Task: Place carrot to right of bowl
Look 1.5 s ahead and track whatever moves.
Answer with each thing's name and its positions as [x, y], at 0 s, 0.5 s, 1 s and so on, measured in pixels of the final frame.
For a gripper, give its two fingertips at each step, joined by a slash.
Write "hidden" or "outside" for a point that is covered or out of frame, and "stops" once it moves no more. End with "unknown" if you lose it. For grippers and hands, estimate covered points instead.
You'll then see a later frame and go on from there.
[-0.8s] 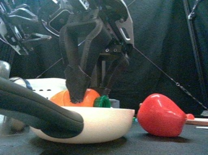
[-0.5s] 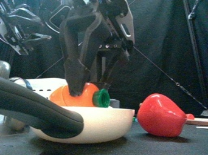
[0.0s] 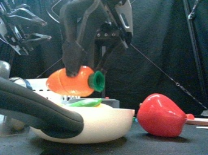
orange toy carrot: [75, 81] [110, 71] [138, 97] [148, 117]
left gripper: [46, 24]/[51, 38] [46, 23]/[51, 37] [61, 22]/[62, 33] [58, 25]/[60, 36]
right gripper: [72, 76]/[96, 80] [110, 67]/[124, 70] [136, 95]/[147, 96] [144, 115]/[156, 116]

